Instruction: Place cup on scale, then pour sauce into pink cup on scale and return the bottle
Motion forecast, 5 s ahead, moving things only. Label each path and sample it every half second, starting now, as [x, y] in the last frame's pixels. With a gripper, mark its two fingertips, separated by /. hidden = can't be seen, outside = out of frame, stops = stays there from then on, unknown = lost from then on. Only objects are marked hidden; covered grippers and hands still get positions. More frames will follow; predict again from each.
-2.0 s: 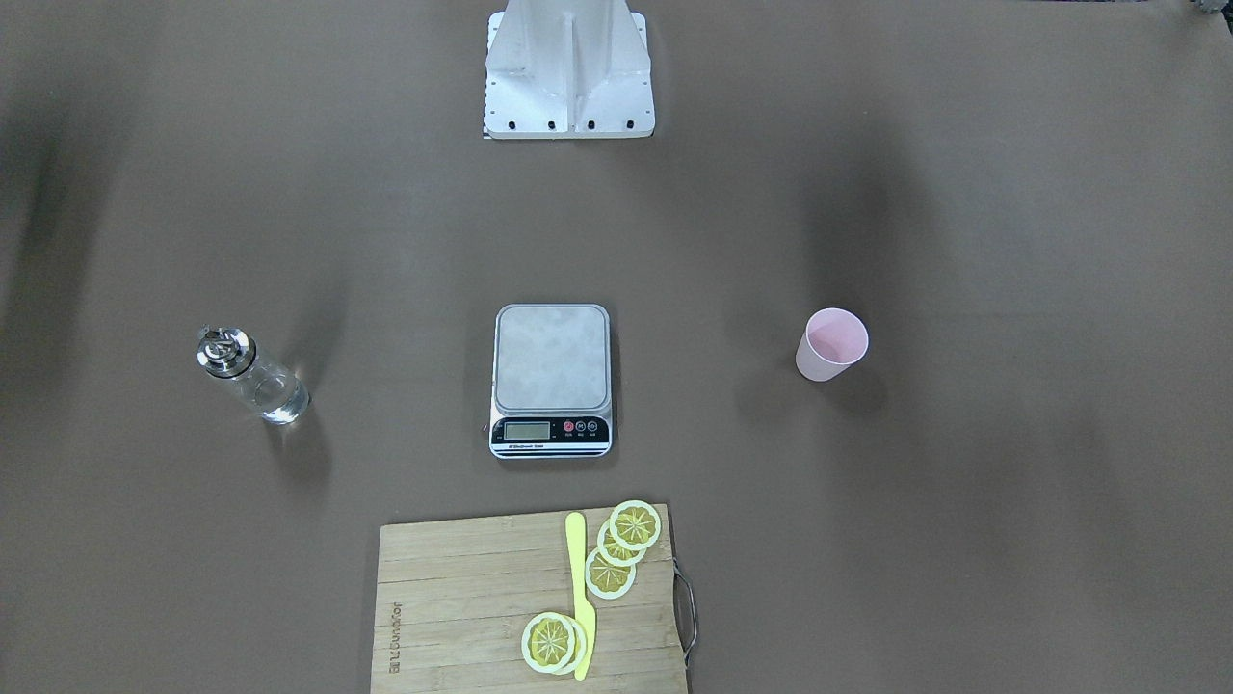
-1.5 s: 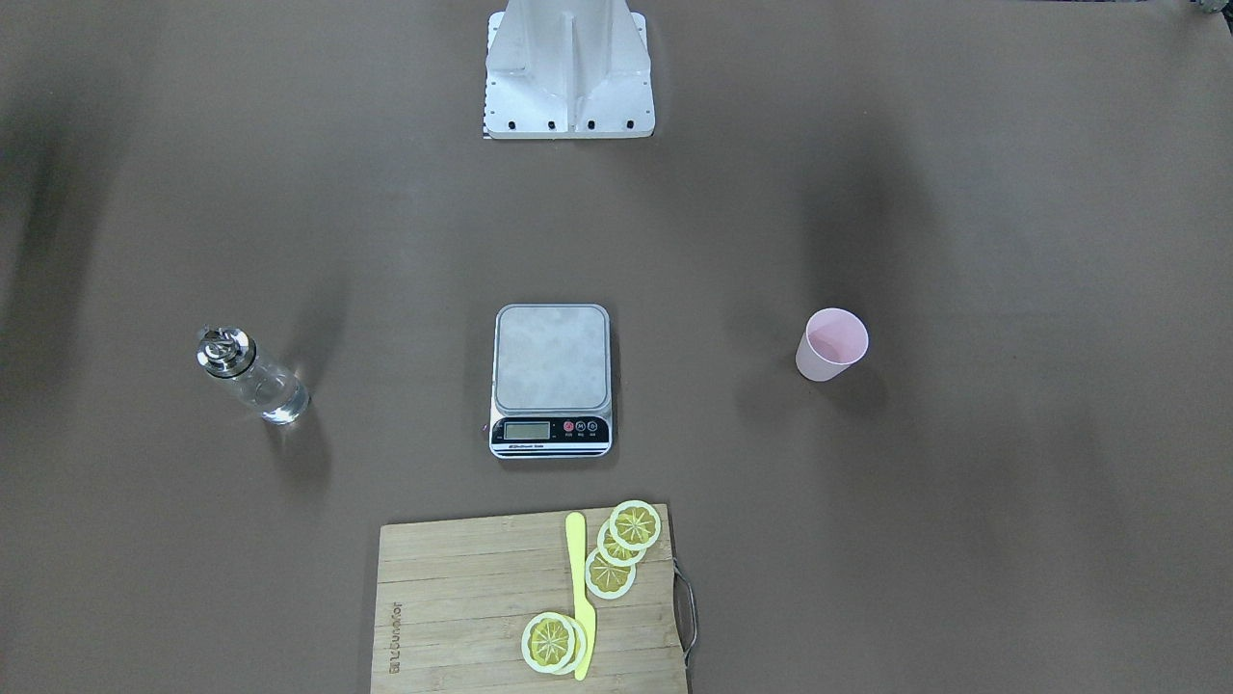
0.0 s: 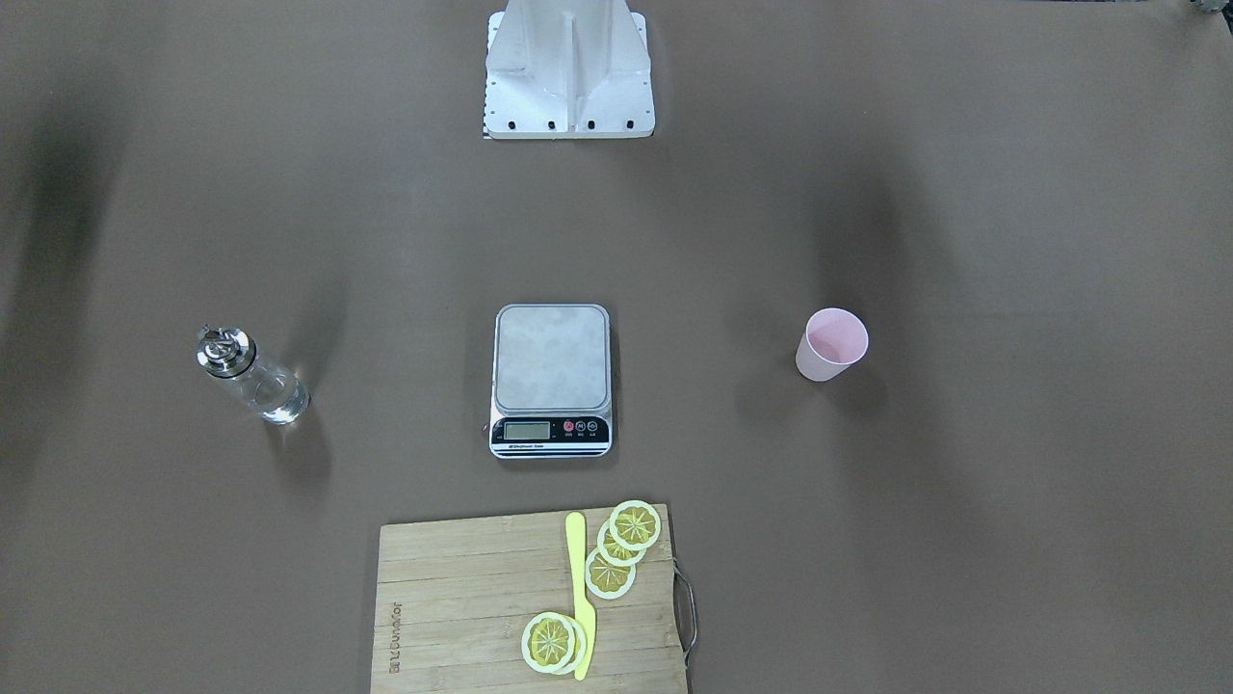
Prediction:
pink cup: [832, 345] [832, 345] [832, 345] [832, 345] [832, 345] [830, 344] [828, 344] [787, 339] [698, 331] [610, 323] [556, 325]
robot's left gripper: outside outside [1200, 297]/[1125, 270] [1063, 297]/[997, 282] [950, 318]/[888, 314] [899, 339]/[855, 338] [869, 343]/[857, 342] [859, 340]/[857, 340] [786, 334]/[784, 334] [638, 306]/[636, 307] [587, 316]/[585, 316]

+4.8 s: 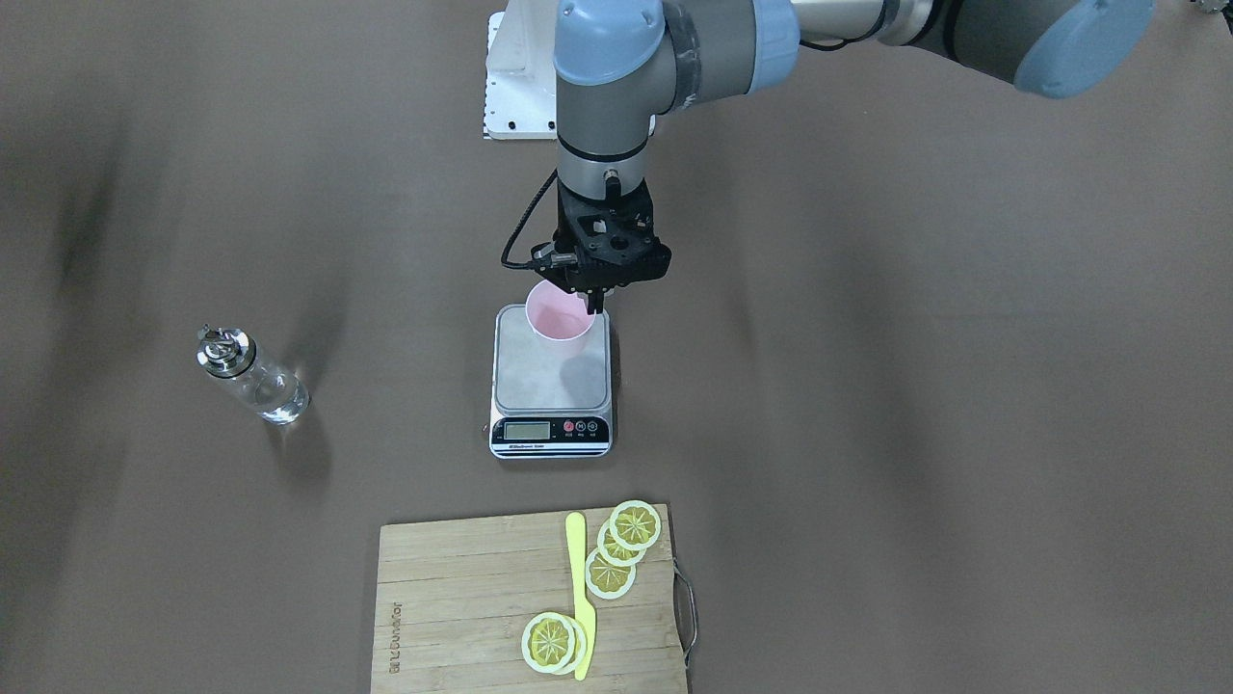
pink cup: [561, 318] [551, 334] [546, 340] stops
robot's left gripper: [595, 312]/[593, 312] [581, 328]/[579, 328] [575, 338]/[573, 338] [576, 338]/[573, 338] [597, 330]/[541, 333] [704, 343]/[623, 335] [1021, 379]/[931, 351] outside/[1210, 343] outside stops
robot's right gripper: outside outside outside outside outside [18, 314]/outside [120, 303]/[38, 321] [235, 289]/[156, 303] [275, 297]/[197, 311] [294, 322]/[220, 339] [311, 355]/[242, 378]

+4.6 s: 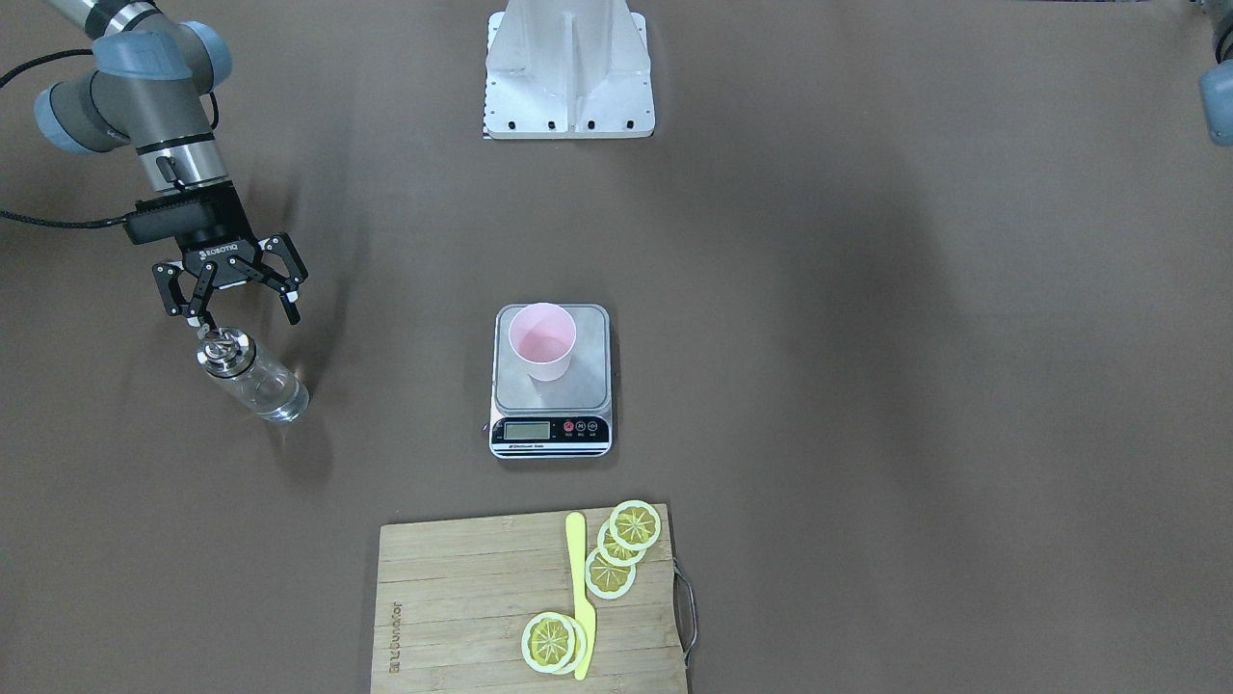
clear glass bottle with metal spout: [252, 376] [252, 376] [252, 376] [252, 376] [252, 376] [252, 376] [252, 376] [246, 378] [232, 383] [213, 394] [194, 405]
robot's right gripper: [293, 331]/[222, 351] [312, 361]/[242, 384] [295, 375]/[222, 398] [298, 378]/[225, 400] [303, 381]/[230, 404] [303, 392]/[242, 410] [297, 396]/[246, 411] [299, 395]/[248, 411] [288, 400]/[236, 415] [258, 419]/[204, 432] [236, 434]/[179, 444]

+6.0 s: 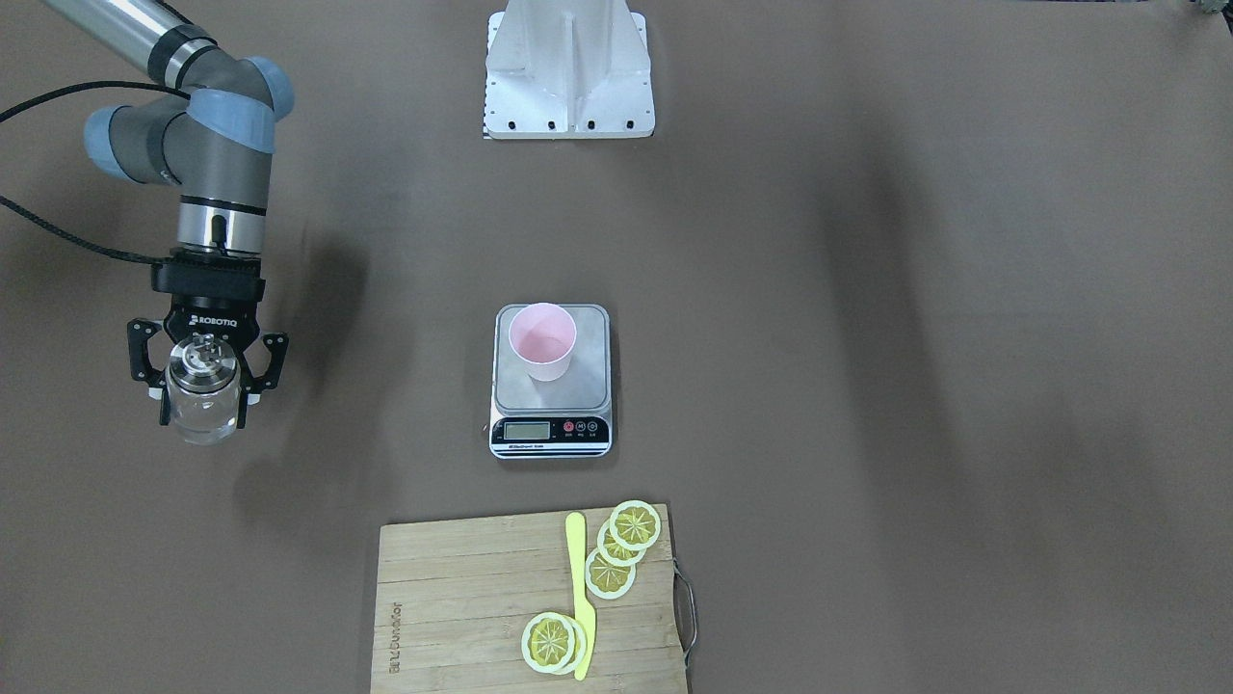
clear glass bottle with metal spout: [204, 389] [252, 371] [300, 353] [348, 335] [357, 325] [365, 314] [374, 303] [376, 296] [378, 291] [382, 287] [389, 288]
robot's right gripper: [233, 425]/[168, 422] [280, 413]/[218, 404] [319, 396]/[264, 382] [337, 374]/[288, 356] [343, 360]/[299, 339] [349, 346]/[309, 323] [346, 336]/[311, 313] [346, 325]/[315, 300] [338, 317]/[311, 289] [347, 316]/[324, 288] [358, 315]/[338, 287]

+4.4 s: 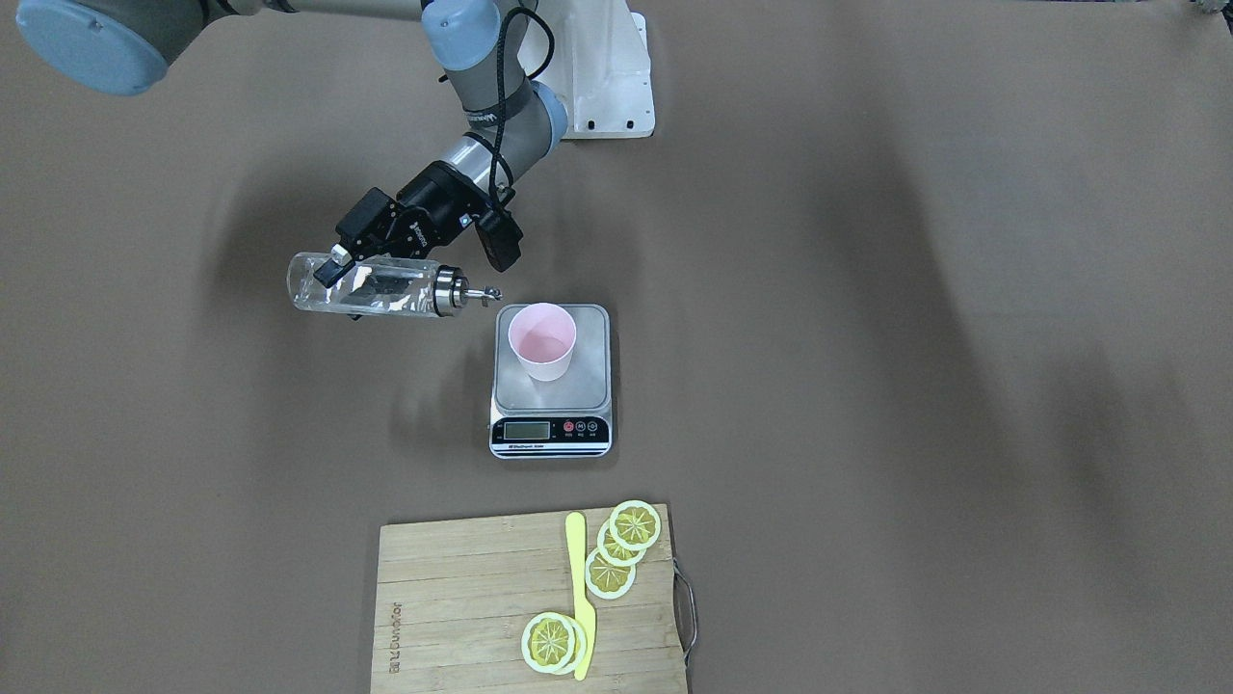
robot's right gripper: [342, 314]/[318, 286] [353, 314]/[333, 286] [363, 315]/[346, 287] [353, 310]/[338, 281] [347, 306]/[333, 277] [347, 306]/[333, 276] [345, 307]/[330, 276] [350, 308]/[331, 273] [360, 319]/[335, 283] [341, 310]/[302, 277] [342, 334]/[290, 307]

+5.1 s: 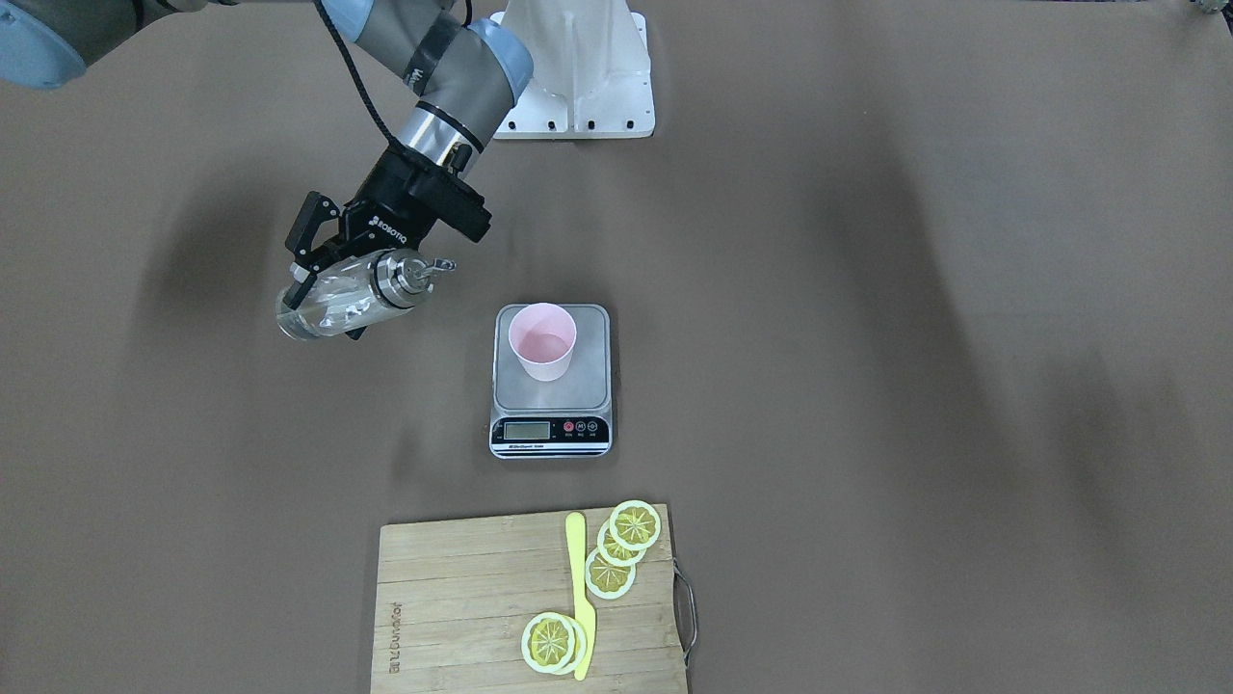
clear glass bottle with metal spout: [356, 295] [337, 303] [315, 312] [256, 332] [197, 352] [141, 371] [120, 385] [106, 386] [93, 386] [79, 386] [78, 387]
robot's right gripper: [343, 337]/[290, 310] [355, 340]/[292, 325] [331, 354]/[265, 348] [281, 361]/[216, 361] [216, 373]/[154, 376] [197, 402]/[142, 408] [173, 415]/[120, 420] [147, 412]/[93, 414] [134, 414]/[80, 415] stops

